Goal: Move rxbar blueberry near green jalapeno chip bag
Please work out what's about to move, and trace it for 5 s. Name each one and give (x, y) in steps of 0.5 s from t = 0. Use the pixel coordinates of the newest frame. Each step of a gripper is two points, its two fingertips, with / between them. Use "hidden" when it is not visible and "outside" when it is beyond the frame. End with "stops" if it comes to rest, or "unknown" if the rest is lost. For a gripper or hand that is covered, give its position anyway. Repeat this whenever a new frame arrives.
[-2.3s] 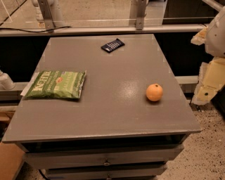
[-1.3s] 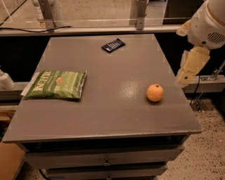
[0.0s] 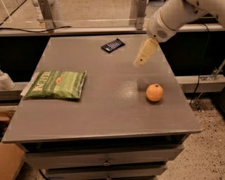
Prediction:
robot gripper with yellow fingers: (135, 65)/(143, 27) (129, 64)/(137, 28) (123, 62)/(130, 28) (118, 61)/(124, 29) (114, 59)/(120, 31) (110, 58)/(116, 33) (109, 58)/(114, 36) (109, 56)/(113, 39) (108, 52)/(111, 41) (108, 51)/(111, 42) (108, 51)/(110, 42)

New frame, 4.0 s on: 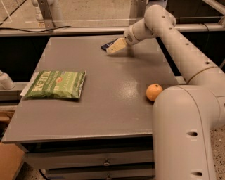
dark blue rxbar: (112, 45) (112, 45) (112, 45) (111, 45) (111, 45) (105, 48) (99, 50) (96, 51) stops
robot gripper with yellow fingers: (108, 52)/(111, 41) (108, 51)/(111, 42) (108, 51)/(110, 42) (108, 50)/(110, 43) (109, 49)/(110, 43) (113, 45)/(113, 42) (117, 40)/(116, 37) (119, 36)/(118, 34) (117, 38)/(116, 34) (110, 44)/(114, 34) (105, 49)/(111, 35)

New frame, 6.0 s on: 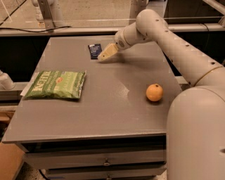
robot gripper with yellow fingers: (98, 60)/(105, 39) (97, 59)/(102, 41) (96, 54)/(101, 44) (99, 52)/(101, 46) (101, 49)/(101, 47) (101, 49)/(101, 47) (100, 49)/(100, 46) (94, 56)/(100, 41) (92, 58)/(99, 39) (92, 58)/(98, 41) (92, 57)/(97, 43)

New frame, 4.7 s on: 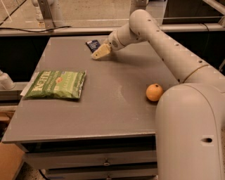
dark blue rxbar: (95, 47) (94, 48) (93, 48) (93, 48) (93, 48) (93, 47) (92, 47) (92, 47) (92, 46) (93, 45) (97, 40)
robot gripper with yellow fingers: (92, 57)/(98, 42) (92, 56)/(97, 43) (92, 55)/(96, 45) (92, 54)/(95, 46) (93, 54)/(95, 47) (93, 54)/(95, 48) (94, 53)/(95, 49) (94, 52)/(95, 49) (94, 52)/(95, 49) (95, 48)/(95, 45) (96, 35)/(96, 33)

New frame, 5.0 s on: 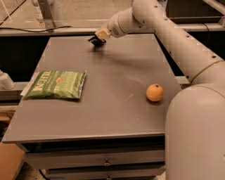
dark blue rxbar: (97, 40) (97, 41) (102, 46) (101, 45) (99, 44) (99, 42) (101, 43) (97, 54) (94, 65) (92, 68) (90, 71)
robot gripper with yellow fingers: (96, 35)/(96, 33) (95, 37)/(95, 34) (97, 36)/(97, 33) (97, 35)/(97, 32) (96, 32)/(96, 29) (97, 29)/(97, 26) (100, 30)/(99, 27) (95, 41)/(95, 38) (90, 53)/(90, 50) (86, 58)/(86, 54) (83, 63)/(82, 59)

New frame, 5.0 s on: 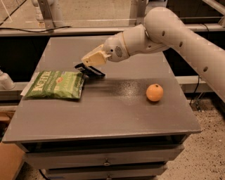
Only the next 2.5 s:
dark blue rxbar: (90, 71) (89, 71) (91, 76) (93, 80) stops
robot gripper with yellow fingers: (83, 63)/(82, 59) (82, 63)/(81, 60) (81, 67)/(86, 55) (82, 70)/(92, 48) (86, 66)/(97, 42) (94, 62)/(103, 37)

